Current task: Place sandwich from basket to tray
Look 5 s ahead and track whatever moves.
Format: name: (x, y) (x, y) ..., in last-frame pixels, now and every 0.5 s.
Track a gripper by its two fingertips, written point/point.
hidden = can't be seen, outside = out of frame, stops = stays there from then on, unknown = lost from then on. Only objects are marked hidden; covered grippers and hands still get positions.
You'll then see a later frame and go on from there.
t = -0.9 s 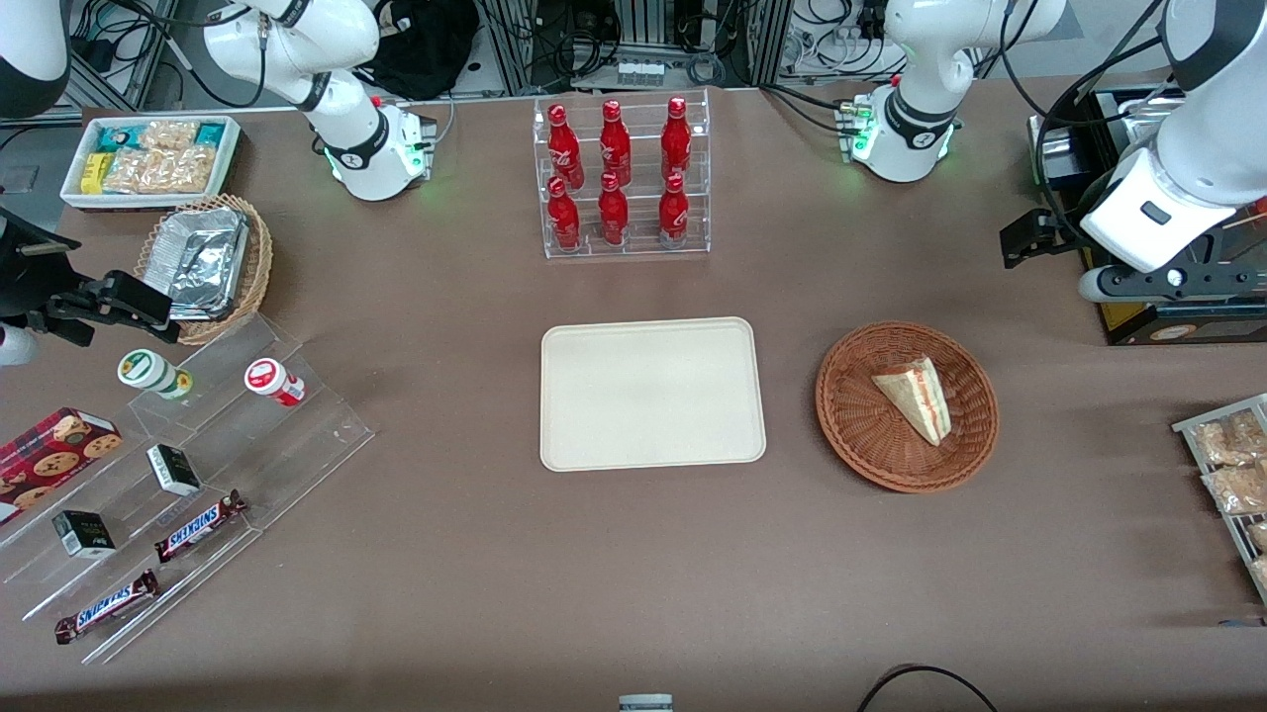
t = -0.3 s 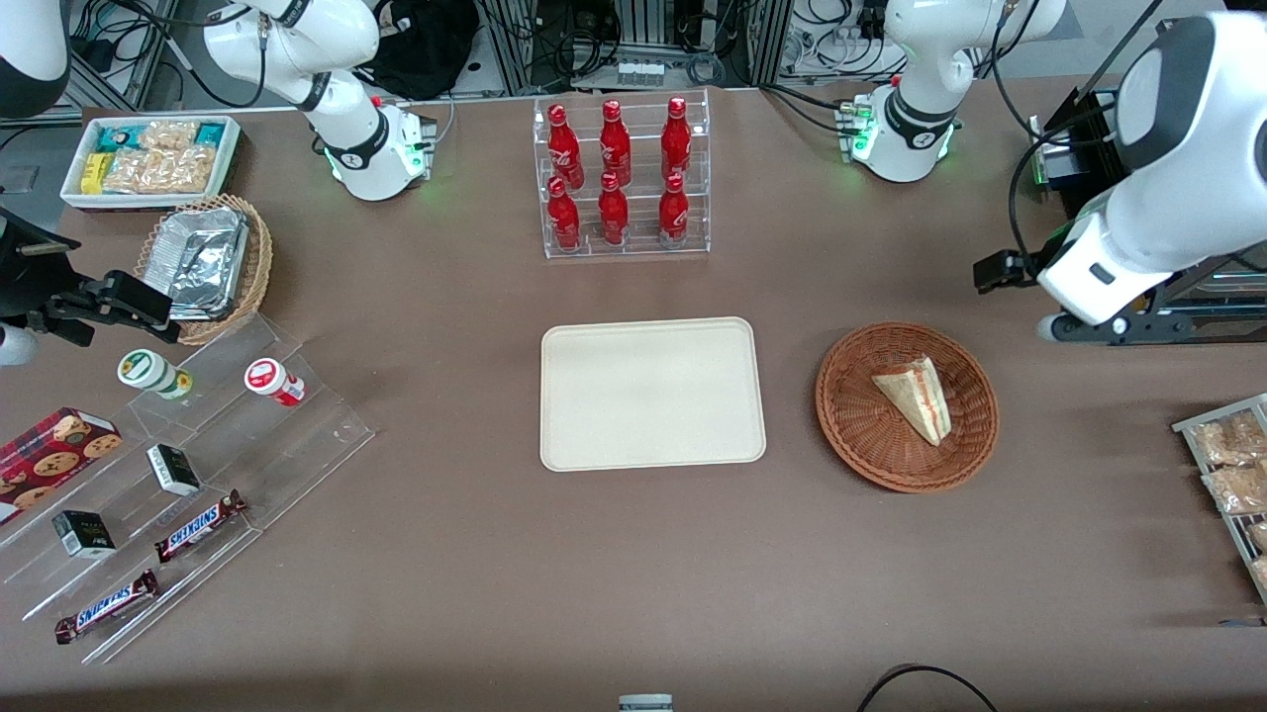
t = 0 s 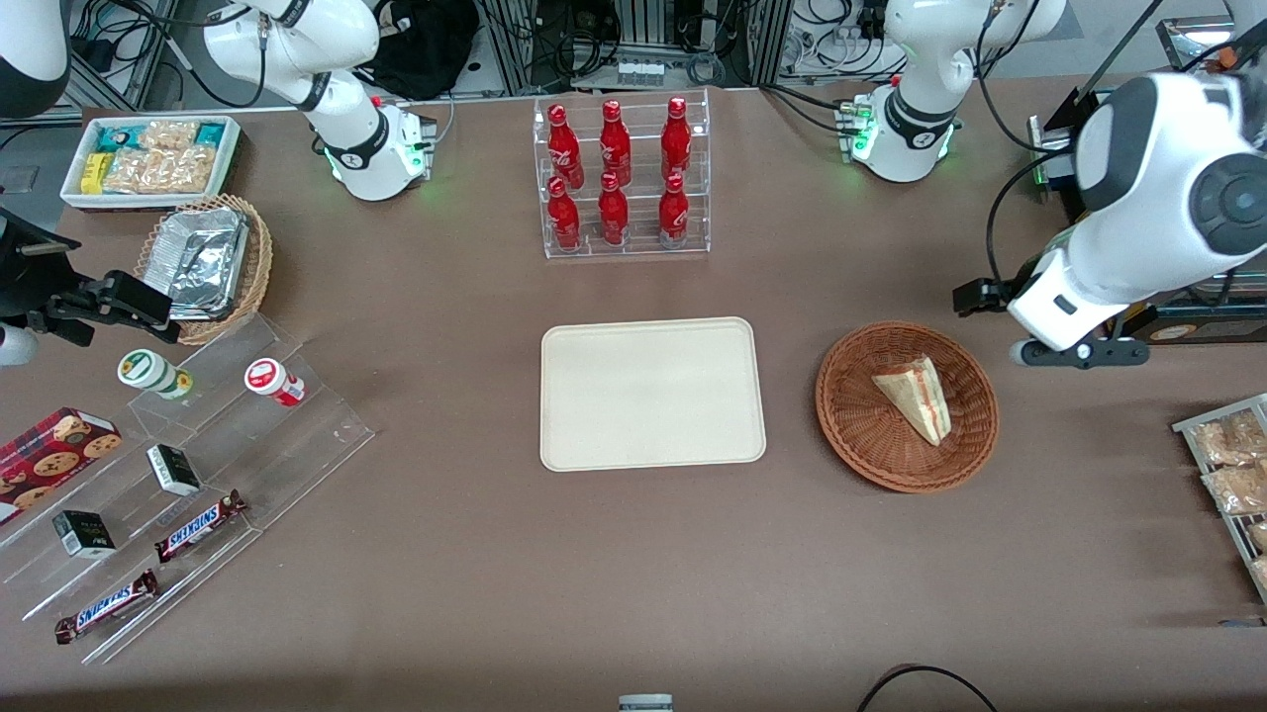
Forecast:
wrapped triangular sandwich: (915, 398) (915, 398) (915, 398) (915, 398) (915, 398) (917, 394) (897, 387) (833, 386) (765, 386) (691, 386) (655, 386)
gripper: (964, 310)/(1033, 309) (929, 345)/(990, 345) (911, 366)/(964, 351) (902, 391)/(941, 359) (898, 397)/(933, 362) (902, 391)/(920, 372) (910, 369)/(918, 362) (849, 353)/(858, 350) (761, 363)/(770, 361) (683, 365)/(691, 363) (650, 366)/(658, 364)

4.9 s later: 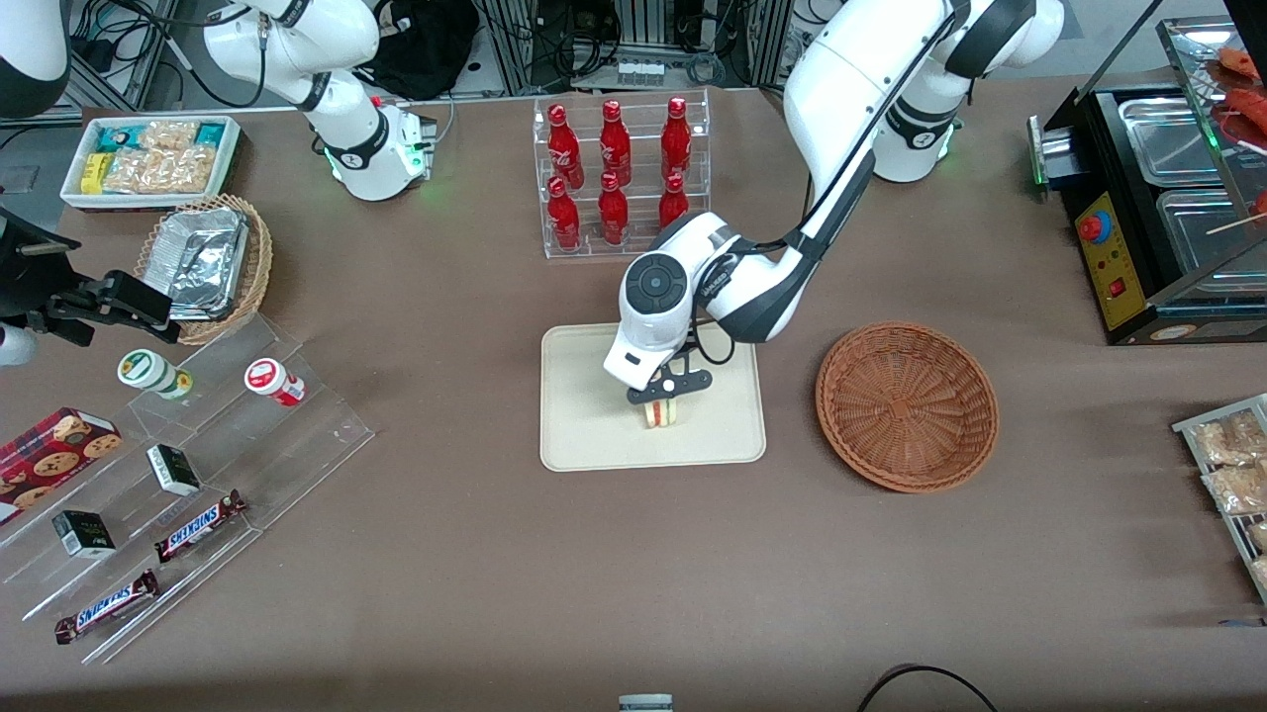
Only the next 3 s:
gripper: (651, 365)/(660, 363) (641, 370)/(664, 365) (624, 360)/(678, 347) (663, 339)/(721, 322) (742, 360)/(803, 346) (853, 348)/(920, 341) (918, 315)/(989, 313)

